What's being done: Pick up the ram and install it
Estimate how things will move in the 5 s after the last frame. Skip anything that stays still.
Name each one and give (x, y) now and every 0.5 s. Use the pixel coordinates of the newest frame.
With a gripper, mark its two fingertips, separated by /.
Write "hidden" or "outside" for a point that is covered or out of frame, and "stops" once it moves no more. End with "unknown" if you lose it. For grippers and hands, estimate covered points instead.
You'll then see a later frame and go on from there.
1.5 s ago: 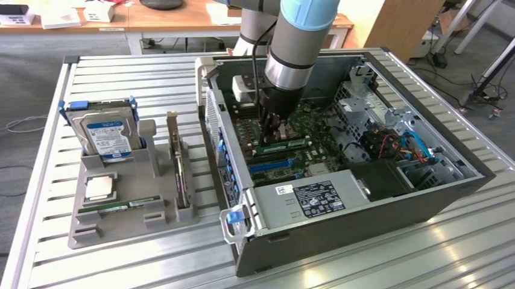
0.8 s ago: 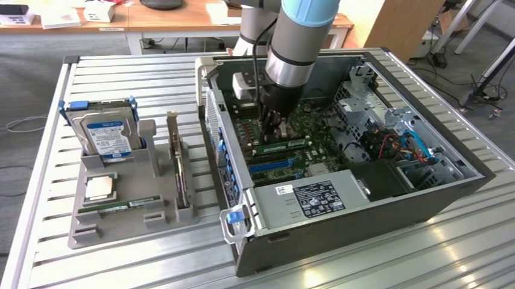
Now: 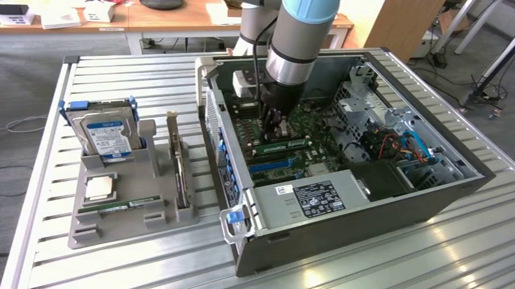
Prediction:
gripper: (265, 142)/(265, 142) (266, 142)/(267, 142) (270, 141)/(271, 141) (275, 140)/(275, 141) (280, 140)/(280, 140) (284, 139)/(284, 139) (288, 138)/(288, 139) stops

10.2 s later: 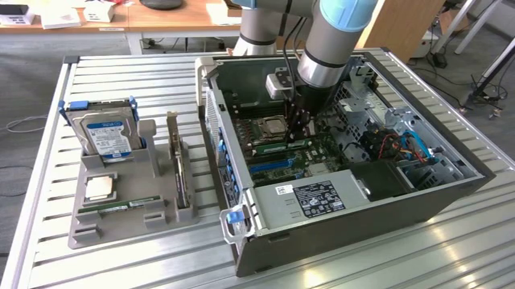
gripper: (289, 141)/(289, 142) (289, 140)/(289, 140) (290, 138)/(290, 138) (291, 135)/(291, 135) stops

